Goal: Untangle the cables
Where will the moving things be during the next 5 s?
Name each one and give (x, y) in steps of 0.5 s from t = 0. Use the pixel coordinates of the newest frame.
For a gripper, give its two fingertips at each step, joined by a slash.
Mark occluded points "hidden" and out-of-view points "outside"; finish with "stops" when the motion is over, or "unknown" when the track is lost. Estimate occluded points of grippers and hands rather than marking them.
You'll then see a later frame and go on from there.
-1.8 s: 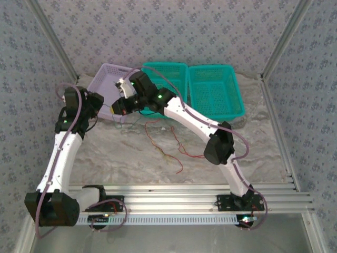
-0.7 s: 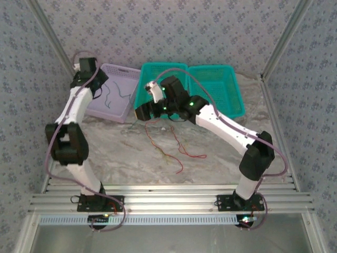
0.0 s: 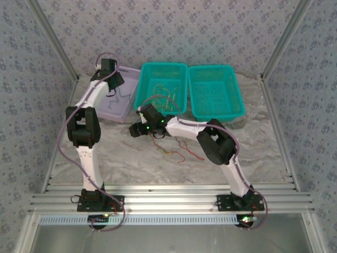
green cable: (128, 102) (128, 102) (128, 102) (128, 102) (128, 102) (125, 98) (119, 98) (108, 109) (110, 83) (112, 87) (114, 90)
robot's left gripper: (109, 85)/(118, 80) (111, 87)/(128, 81) (123, 124)/(138, 119) (123, 133)/(137, 128) (126, 132)/(136, 129) (129, 127)/(133, 126) (131, 125)/(132, 125) (134, 117)/(134, 117) (118, 95)/(119, 95) (124, 99)/(125, 99) (123, 100)/(130, 93)
robot's right gripper: (133, 131)/(144, 128) (141, 119)/(153, 117) (168, 118)/(181, 115) (174, 118)/(187, 115) (175, 119)/(188, 115) (174, 119)/(187, 115) (173, 119)/(186, 115) (171, 120)/(185, 115) (169, 119)/(183, 114) (169, 122)/(182, 116) (169, 123)/(182, 117)

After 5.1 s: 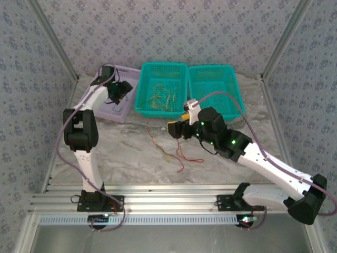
red cable: (184, 151) (184, 151) (184, 151) (184, 151) (184, 151) (184, 151) (184, 151) (184, 148) (185, 142) (185, 138) (185, 139)
red cable: (161, 146) (161, 146) (161, 146) (161, 146) (161, 146) (161, 146) (163, 143) (165, 142) stops
yellow cable: (164, 153) (164, 153) (164, 153) (164, 153) (164, 153) (164, 153) (166, 151) (170, 147) (175, 143) (178, 138) (177, 133)
robot's left gripper: (122, 99)/(130, 90) (115, 89)/(129, 77) (116, 126)/(132, 118) (120, 141)/(137, 135) (129, 145)/(146, 140) (136, 148)/(152, 145) (137, 148)/(154, 144) (141, 147)/(157, 144) (149, 146)/(165, 143) (151, 151)/(167, 148) (151, 152)/(164, 149)
robot's right gripper: (169, 124)/(182, 118) (168, 129)/(181, 126) (159, 134)/(171, 131) (173, 133)/(185, 131) (178, 152)/(189, 149) (180, 161)/(190, 157) (183, 158)/(189, 156) (180, 153)/(180, 153) (179, 147)/(179, 147) (182, 143)/(182, 143) (183, 142)/(183, 142)

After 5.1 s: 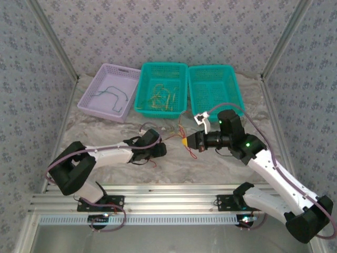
red cable: (185, 139) (192, 132) (208, 115) (224, 97) (234, 85) (217, 94) (207, 101) hidden (204, 101) stops
red cable: (165, 141) (160, 135) (160, 138) (161, 141) (160, 143) (157, 140) stops
yellow cable: (176, 132) (172, 125) (178, 130) (184, 134) (188, 137) (184, 134) stops
robot's left gripper: (151, 152)/(163, 150) (152, 152)/(152, 152) (152, 152)/(152, 152) (152, 152)/(152, 152) (147, 157)/(147, 157) (145, 156)/(145, 156) (145, 153)/(146, 153) stops
robot's right gripper: (183, 141)/(183, 141) (190, 129)/(190, 129) (203, 113)/(203, 113) (221, 97)/(221, 97) (238, 79)/(238, 79) (212, 85)/(212, 85) (207, 92)/(212, 94) (182, 97)/(193, 97) (172, 126)/(182, 125) (173, 128)/(181, 126) (174, 123)/(178, 122)

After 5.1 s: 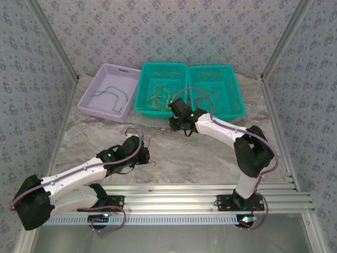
red cable: (155, 139) (151, 141) (150, 139) (149, 138) (153, 130) (162, 114) (171, 98) (195, 64) (221, 66) (217, 80) (217, 83)
yellow cable: (182, 133) (171, 130) (167, 109) (164, 88) (161, 77) (160, 82) (159, 86) hidden (157, 89) stops
robot's left gripper: (147, 154)/(148, 154) (144, 159)/(144, 159) (137, 161)/(137, 161) (138, 155)/(138, 155) (139, 155)/(139, 155) (140, 155)/(140, 155) (146, 139)/(147, 139) (177, 89)/(178, 89) (206, 86)/(206, 86) (204, 97)/(204, 97) (201, 98)/(202, 98)
robot's right gripper: (174, 123)/(178, 122) (178, 121)/(178, 121) (217, 101)/(217, 101) (192, 87)/(193, 87) (169, 77)/(169, 77) (167, 83)/(173, 84) (182, 67)/(196, 67) (216, 98)/(237, 100) (240, 113)/(262, 115) (241, 121)/(263, 121) (235, 123)/(256, 122)

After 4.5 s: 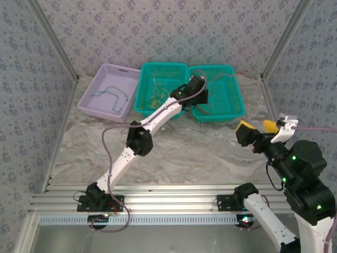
red cable: (217, 80) (217, 83) (216, 85) (216, 91) (217, 93) (218, 95) (218, 95) (218, 95) (217, 95) (215, 96) (213, 96)
teal basket: (215, 93) (214, 92) (212, 91) (210, 94) stops
robot's left gripper: (204, 97)/(204, 97) (201, 98)/(202, 98) (198, 99)/(203, 98) (196, 101)/(208, 98) (200, 95)/(216, 92) (198, 73)/(217, 74) (168, 72)/(190, 73) (146, 89)/(168, 92) (129, 101)/(151, 103) (124, 106)/(146, 108) (122, 105)/(144, 107)
robot's right gripper: (241, 121)/(263, 121) (235, 122)/(256, 122) (227, 122)/(248, 122) (225, 118)/(245, 119) (221, 114)/(241, 118) (224, 108)/(242, 117) (216, 92)/(233, 101) (206, 91)/(222, 98) (206, 91)/(219, 97) (206, 95)/(215, 99) (206, 94)/(206, 94)

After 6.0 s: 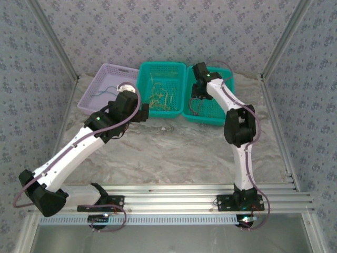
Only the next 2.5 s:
robot's left gripper: (120, 105)/(143, 106) (106, 108)/(129, 108) (87, 127)/(108, 123) (82, 130)/(101, 124) (84, 129)/(102, 123) (88, 124)/(106, 119)
robot's right gripper: (196, 95)/(206, 96) (215, 84)/(236, 88) (236, 114)/(255, 119) (231, 110)/(250, 114) stops

